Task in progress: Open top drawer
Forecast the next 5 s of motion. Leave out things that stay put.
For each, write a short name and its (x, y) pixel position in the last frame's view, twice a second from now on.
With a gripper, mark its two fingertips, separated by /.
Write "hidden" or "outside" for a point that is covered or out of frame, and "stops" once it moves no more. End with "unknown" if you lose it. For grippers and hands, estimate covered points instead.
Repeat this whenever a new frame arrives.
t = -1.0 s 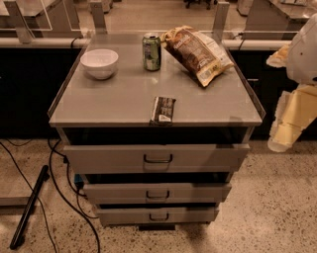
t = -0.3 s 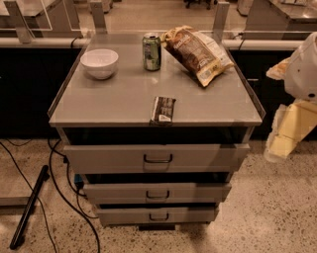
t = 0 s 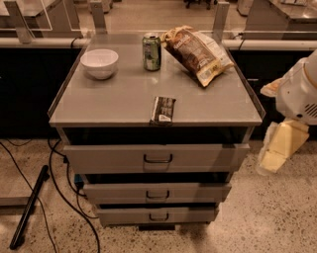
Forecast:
robot gripper: (261, 91)/(264, 172) (251, 107)/(254, 182) (239, 124)/(241, 198) (238, 125)/(238, 199) (234, 126)/(230, 200) (225, 128)/(219, 198) (217, 129)/(211, 195) (211, 131)/(205, 193) (207, 132)/(202, 192) (205, 133)/(201, 191) (203, 133)/(200, 190)

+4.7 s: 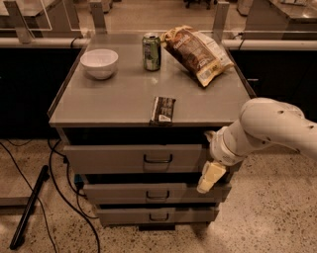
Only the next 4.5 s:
grey drawer with black handle: (157, 147) (157, 147) (157, 147) (157, 147) (157, 147) (157, 148) (157, 152) (157, 157) (157, 163) (157, 167)
robot gripper: (205, 133)/(201, 191) (202, 133)/(200, 189) (200, 133)/(199, 188) (198, 135)/(198, 189) (197, 137)/(198, 190) (198, 141)/(201, 194) (203, 145)/(209, 200) (208, 150)/(216, 206) (214, 157)/(227, 214) (218, 163)/(236, 220)

